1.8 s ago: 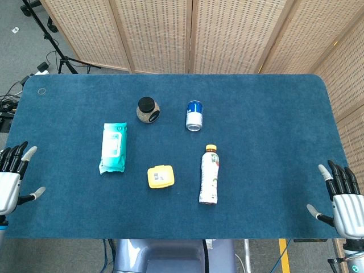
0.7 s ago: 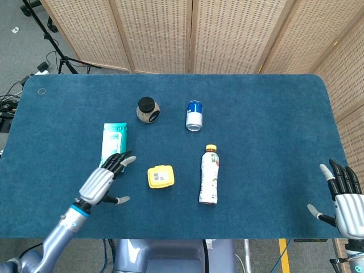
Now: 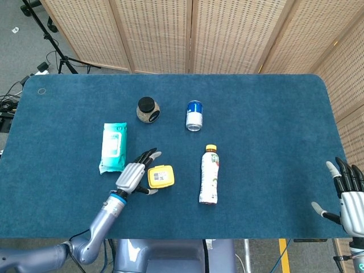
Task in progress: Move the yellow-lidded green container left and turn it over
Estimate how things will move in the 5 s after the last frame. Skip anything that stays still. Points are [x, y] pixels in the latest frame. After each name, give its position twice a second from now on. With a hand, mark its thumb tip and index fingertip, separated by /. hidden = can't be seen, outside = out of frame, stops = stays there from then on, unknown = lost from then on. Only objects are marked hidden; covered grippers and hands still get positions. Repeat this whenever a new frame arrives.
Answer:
yellow-lidded green container: [161, 177] [163, 176] [148, 172] [106, 181] [73, 188] [73, 193] [72, 197] [72, 197] [72, 196] [74, 194] [84, 189]
left robot hand: [157, 191]/[160, 152] [163, 188]/[167, 163] [147, 186]/[154, 159] [104, 194]/[113, 168] [69, 201]/[82, 174] [66, 204]/[81, 168] [61, 208]/[76, 169] [67, 212]/[83, 175] [77, 209]/[89, 174] [79, 207]/[86, 179] [89, 200]/[91, 177]
right robot hand: [312, 202]/[327, 162] [313, 202]/[328, 162] [311, 202]/[325, 162] [309, 203]/[322, 163] [307, 204]/[320, 164] [306, 204]/[319, 165] [308, 205]/[322, 165] [310, 205]/[325, 165] stops

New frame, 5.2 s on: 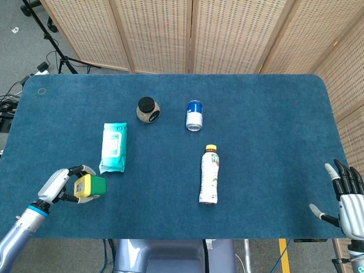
yellow-lidded green container: [90, 186] [97, 188] [92, 193] [92, 195] [92, 195] [92, 195] [93, 195] [96, 193] [103, 190] [100, 196] [102, 198]
left robot hand: [96, 197]/[95, 174] [102, 198]/[97, 176] [96, 203]/[97, 169] [96, 211]/[104, 175] [98, 212]/[111, 177] [100, 209]/[110, 174] [100, 206]/[108, 178] [104, 204]/[107, 183] [110, 200]/[109, 178] [106, 205]/[103, 183] [109, 205]/[106, 184]
right robot hand: [310, 205]/[326, 164] [310, 205]/[326, 164] [311, 204]/[327, 164] [312, 204]/[330, 163] [315, 204]/[335, 163] [317, 204]/[338, 162] [318, 203]/[339, 162] [318, 203]/[339, 162] [316, 204]/[336, 162] stops

